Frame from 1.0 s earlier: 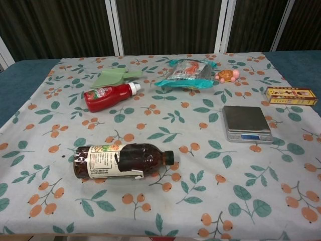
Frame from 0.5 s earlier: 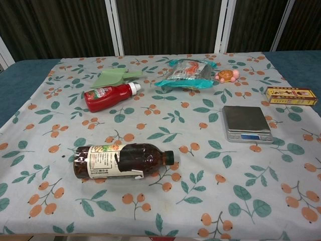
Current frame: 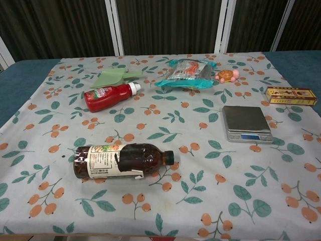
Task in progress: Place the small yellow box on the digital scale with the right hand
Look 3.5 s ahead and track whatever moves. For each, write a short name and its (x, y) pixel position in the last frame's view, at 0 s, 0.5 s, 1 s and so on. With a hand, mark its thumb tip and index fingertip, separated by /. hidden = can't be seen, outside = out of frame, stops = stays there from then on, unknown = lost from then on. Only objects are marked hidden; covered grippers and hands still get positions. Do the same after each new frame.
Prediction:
small yellow box: (291, 96) (291, 96) (291, 96) (292, 97) (277, 81) (255, 104) (258, 109) (257, 114)
five-fingered robot hand: outside (310, 86)/(316, 62) (294, 102)/(293, 77) (290, 106)/(294, 90) (275, 92)/(279, 74) (258, 117)/(256, 96) (261, 121)/(257, 99) (268, 123)/(257, 85)

